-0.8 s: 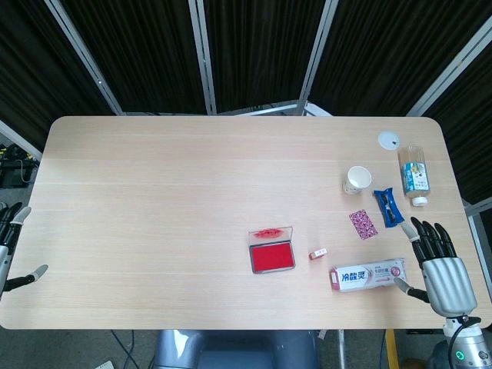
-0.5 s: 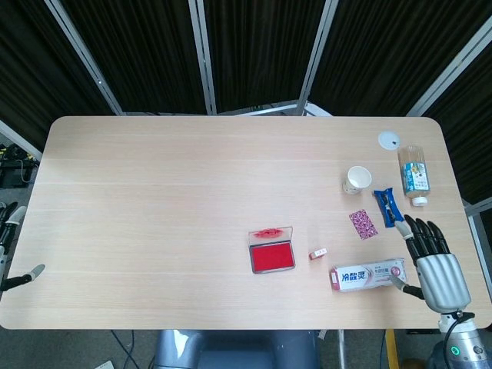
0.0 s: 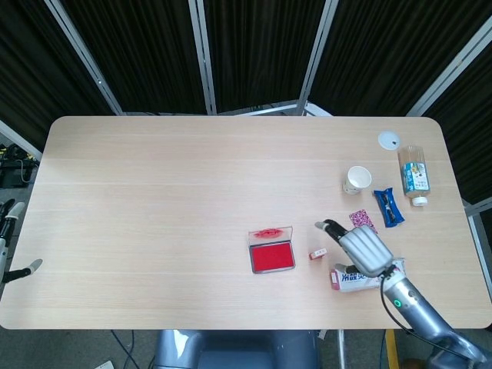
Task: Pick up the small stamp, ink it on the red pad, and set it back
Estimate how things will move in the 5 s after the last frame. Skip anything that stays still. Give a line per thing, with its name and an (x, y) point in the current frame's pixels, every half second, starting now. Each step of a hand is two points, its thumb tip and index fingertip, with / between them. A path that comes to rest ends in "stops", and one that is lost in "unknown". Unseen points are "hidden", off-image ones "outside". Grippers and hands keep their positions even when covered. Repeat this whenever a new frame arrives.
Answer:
small red and white stamp: (317, 254) (317, 254) (317, 254) (317, 254) (316, 255) (297, 253) (285, 254) (279, 256) (280, 257) (286, 253) (302, 244)
right robot hand: (336, 266)/(316, 224) (321, 266)/(303, 243) (322, 260)/(309, 245) (321, 258)/(312, 249) (320, 260)/(311, 250) (301, 258)/(293, 247) (289, 260)/(280, 249) (283, 262)/(274, 251) (283, 263)/(274, 252) (289, 258)/(281, 247) (304, 250)/(298, 239)

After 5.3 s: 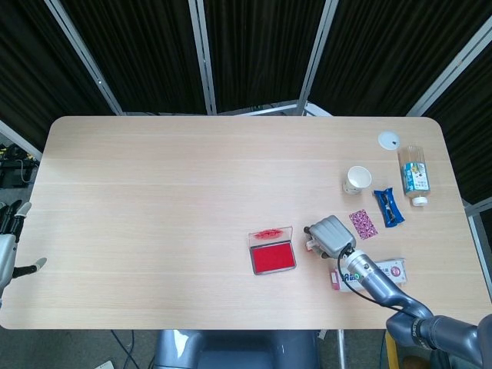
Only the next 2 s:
right robot hand: (316, 249)/(309, 238) (320, 251)/(314, 240) (322, 253)/(315, 241) (322, 251)/(312, 233) (322, 247)/(311, 223)

